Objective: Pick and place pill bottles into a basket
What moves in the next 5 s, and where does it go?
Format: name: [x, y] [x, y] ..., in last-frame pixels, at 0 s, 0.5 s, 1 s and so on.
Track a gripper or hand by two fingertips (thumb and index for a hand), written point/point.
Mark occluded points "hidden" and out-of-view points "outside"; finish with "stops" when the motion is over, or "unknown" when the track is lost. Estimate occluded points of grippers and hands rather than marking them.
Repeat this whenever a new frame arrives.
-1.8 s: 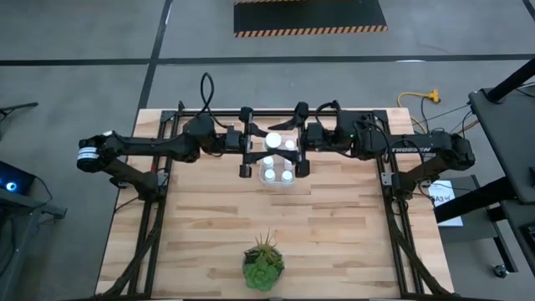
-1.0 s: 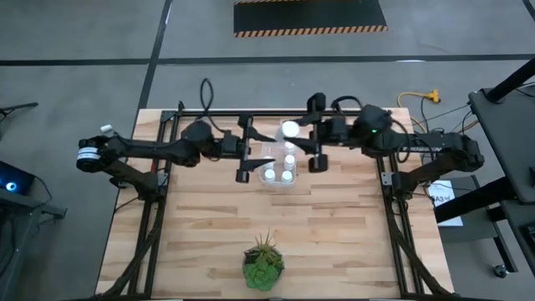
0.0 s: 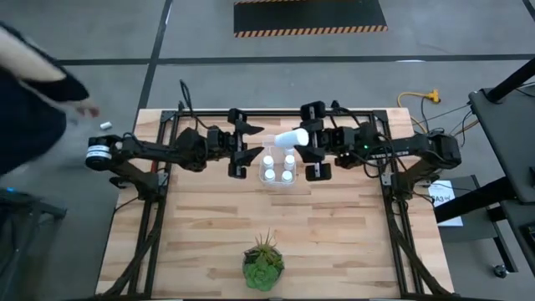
white pill bottle: [292, 139] [281, 139] [277, 141] [278, 155] [279, 150] [279, 150] [280, 152] [281, 155] [288, 161] [295, 165] [295, 166]
human hand: [83, 115]/[96, 115] outside outside outside outside [46, 191]/[52, 179] outside outside outside outside outside
robot's left gripper: [262, 127]/[263, 144] [265, 131]/[263, 148] [260, 130]/[256, 146] [261, 130]/[253, 143] [265, 132]/[257, 144] [265, 133]/[258, 146] [267, 138]/[257, 150] [268, 143]/[257, 153] [272, 151]/[260, 153] [275, 158]/[265, 158] [278, 160]/[268, 160]
robot's right gripper: [296, 142]/[295, 130] [284, 142]/[282, 131] [281, 144]/[279, 133] [281, 158]/[279, 147] [284, 155]/[281, 144] [284, 155]/[281, 144] [285, 158]/[281, 147] [284, 159]/[281, 149] [293, 167]/[288, 160] [308, 175]/[303, 169] [304, 175]/[300, 169]

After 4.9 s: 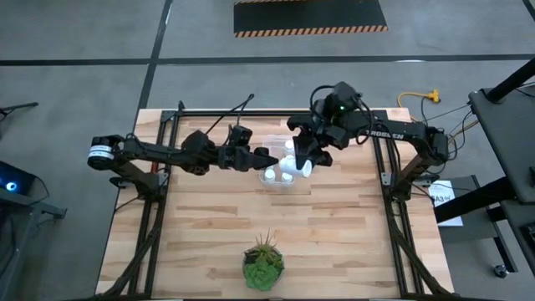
white pill bottle: [295, 166] [295, 167] [295, 167] [295, 168] [295, 168] [296, 169] [295, 170] [293, 171] [286, 167] [275, 162] [264, 156]
robot's left gripper: [277, 159]/[267, 159] [287, 166]/[277, 165] [291, 165]/[281, 164] [292, 166]/[283, 165] [292, 166]/[285, 165] [292, 166]/[286, 165] [292, 166]/[286, 166] [290, 168]/[284, 170] [284, 170]/[277, 173] [269, 169]/[262, 174] [257, 154]/[256, 162]
robot's right gripper: [305, 175]/[301, 169] [304, 174]/[300, 169] [305, 176]/[301, 171] [305, 176]/[301, 171] [305, 177]/[301, 172] [306, 177]/[302, 172] [306, 177]/[302, 172] [303, 177]/[293, 167] [312, 167]/[301, 157] [312, 163]/[299, 152] [300, 163]/[291, 149]

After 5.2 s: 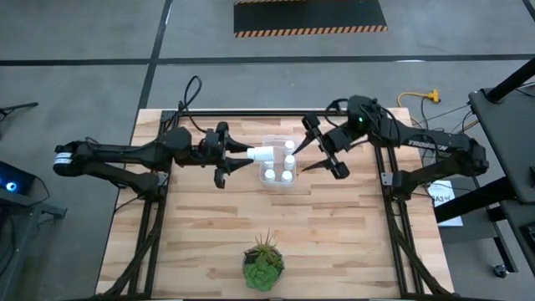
white pill bottle: [261, 154] [260, 154] [255, 138] [261, 136] [268, 137] [271, 141] [270, 144] stops
robot's left gripper: [253, 148]/[253, 156] [252, 148]/[252, 158] [246, 134]/[249, 141] [255, 130]/[257, 138] [264, 134]/[265, 142] [264, 135]/[265, 143] [265, 139]/[265, 146] stops
robot's right gripper: [302, 168]/[293, 154] [308, 175]/[302, 161] [324, 173]/[320, 159] stops

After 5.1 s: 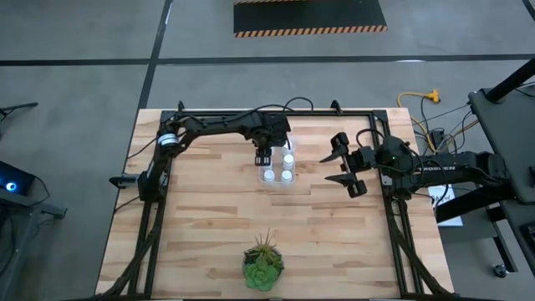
robot's left gripper: [266, 142]/[266, 149] [265, 140]/[265, 147] [263, 140]/[263, 149] [270, 132]/[271, 142] [277, 131]/[278, 142] [268, 148]/[268, 159] [252, 170]/[250, 182] [231, 170]/[229, 182] [208, 168]/[206, 181] [201, 169]/[199, 181] [203, 178]/[200, 190]
robot's right gripper: [324, 176]/[320, 162] [324, 176]/[320, 162] [324, 176]/[320, 162] [325, 176]/[320, 162] [325, 176]/[320, 162] [320, 179]/[315, 166] [329, 197]/[322, 183] [358, 193]/[350, 179] [381, 187]/[374, 172] [384, 188]/[377, 173] [369, 191]/[363, 176]

